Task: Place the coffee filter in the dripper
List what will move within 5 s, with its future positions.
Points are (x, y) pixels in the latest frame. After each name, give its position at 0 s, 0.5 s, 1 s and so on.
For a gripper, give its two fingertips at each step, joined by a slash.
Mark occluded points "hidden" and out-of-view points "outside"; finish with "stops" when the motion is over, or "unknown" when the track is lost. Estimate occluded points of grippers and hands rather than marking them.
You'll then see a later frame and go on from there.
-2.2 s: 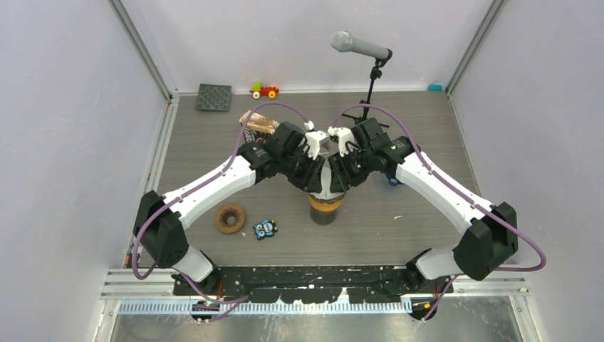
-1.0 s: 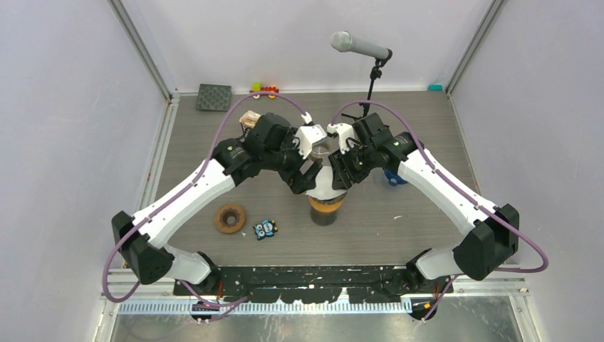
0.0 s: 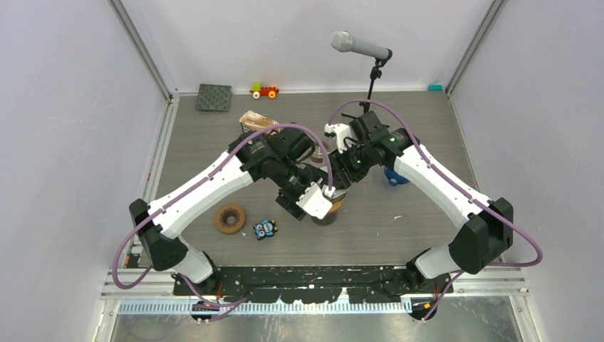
robot's left gripper: (321, 189)/(304, 210) (316, 197)/(306, 208) (317, 196)/(309, 206) (321, 190)/(307, 208) (322, 196)/(310, 208) (319, 197)/(310, 206) (319, 198)/(314, 203) (320, 197)/(317, 200) (320, 197)/(317, 200) (320, 192)/(307, 206) (318, 189)/(304, 206)

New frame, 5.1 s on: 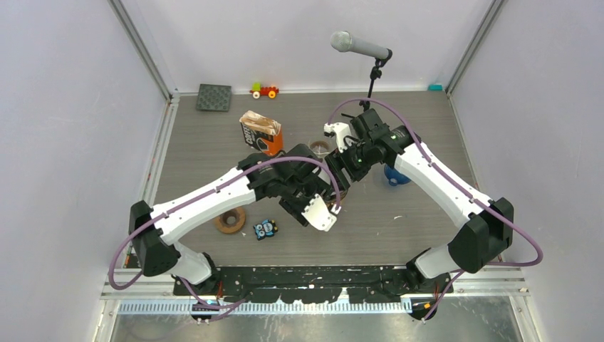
robot's left gripper: (317, 188)/(304, 206) (318, 189)/(304, 209) (318, 196)/(304, 215) (320, 194)/(305, 215) (323, 190)/(309, 214) (323, 184)/(310, 211) (311, 167)/(306, 198) (286, 140)/(300, 164) (275, 133)/(293, 143) (294, 129)/(311, 134) (307, 136)/(319, 142)
robot's right gripper: (332, 189)/(345, 179) (333, 191)/(345, 180) (334, 193)/(346, 182) (334, 192)/(346, 181) (333, 191)/(346, 180) (332, 186)/(344, 175) (337, 177)/(350, 165) (365, 156)/(382, 146) (373, 150)/(389, 144) (371, 156)/(387, 151) (373, 157)/(390, 151)

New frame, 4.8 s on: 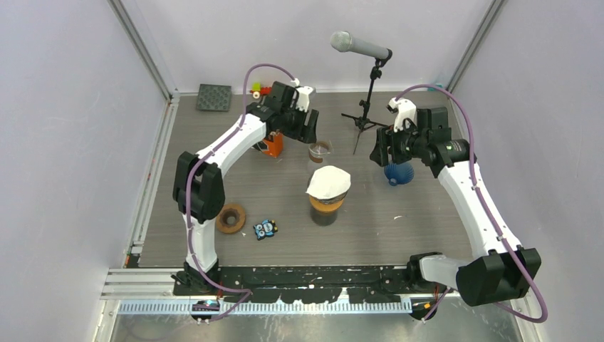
clear glass carafe: (320, 155) (319, 156) (314, 161) (287, 178) (276, 184) stops
brown wooden ring: (230, 218) (230, 218) (230, 218) (230, 218) (230, 218) (230, 218) (230, 218) (230, 218) (230, 218) (230, 218) (241, 203)
robot's left gripper: (300, 134)/(316, 140) (309, 141)/(317, 145) (311, 143)/(311, 144) (281, 162)/(282, 163) (270, 169)/(271, 169) (264, 166)/(270, 171) (233, 152)/(253, 164) (215, 190)/(231, 206) (221, 204)/(230, 217) (225, 209)/(229, 215) (228, 192)/(233, 198)

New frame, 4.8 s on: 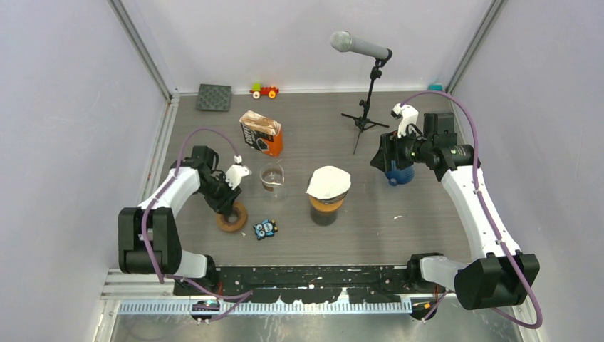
brown wooden ring: (231, 216) (251, 190) (271, 164) (271, 167) stops
robot's left gripper: (226, 206)/(230, 212) (238, 168)/(243, 174) (264, 155)/(269, 159) (261, 159)/(267, 164) (263, 159)/(268, 164) (263, 161)/(269, 166) (262, 161)/(270, 168) (259, 153)/(270, 162) (237, 141)/(260, 161) stops
robot's right gripper: (372, 163)/(387, 157) (372, 163)/(387, 157) (372, 163)/(387, 157) (372, 163)/(387, 157) (372, 163)/(387, 157) (372, 163)/(387, 157) (372, 163)/(387, 157) (372, 163)/(387, 157) (379, 162)/(396, 157) (406, 164)/(424, 162) (407, 170)/(419, 170)

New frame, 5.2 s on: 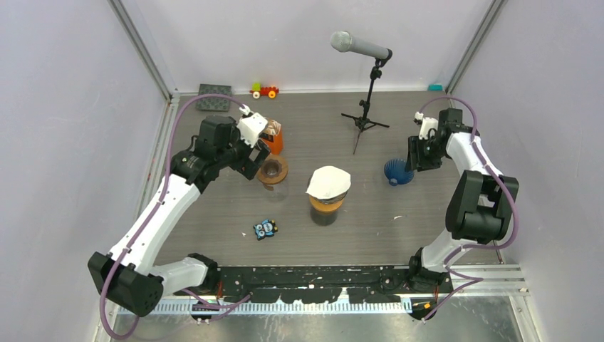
blue ribbed dripper: (398, 172) (398, 159) (377, 143) (329, 134) (292, 143) (276, 152) (272, 158) (271, 161) stops
robot's left gripper: (237, 144)/(261, 164) (237, 144)/(261, 164) (234, 142)/(259, 161) (224, 136)/(252, 148) (210, 137)/(239, 140) (225, 145)/(248, 146) (239, 146)/(256, 145) (245, 150)/(260, 150) (248, 151)/(263, 151) (251, 156)/(264, 156) (257, 157)/(261, 157)
robot's right gripper: (407, 170)/(417, 170) (409, 169)/(409, 169) (402, 136)/(402, 136) (338, 128)/(338, 128) (293, 141)/(293, 141) (286, 147)/(286, 147) (282, 153)/(282, 153) (281, 156)/(281, 156) stops

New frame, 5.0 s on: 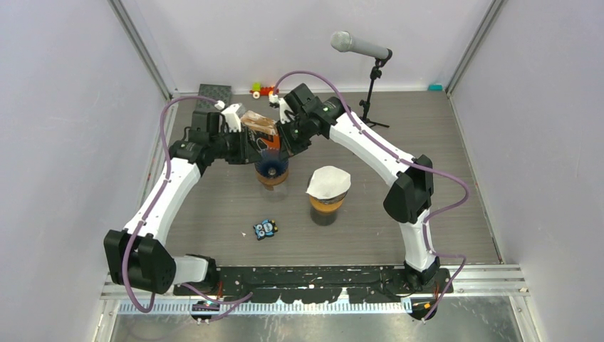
robot's left gripper: (257, 157)/(261, 157) (260, 157)/(261, 157) (260, 157)/(261, 157) (260, 157)/(261, 157) (260, 158)/(261, 158) (261, 158)/(262, 158) (261, 158)/(262, 158) (261, 157)/(262, 158) (260, 156)/(261, 156) (256, 160)/(265, 164) (248, 148)/(266, 158)

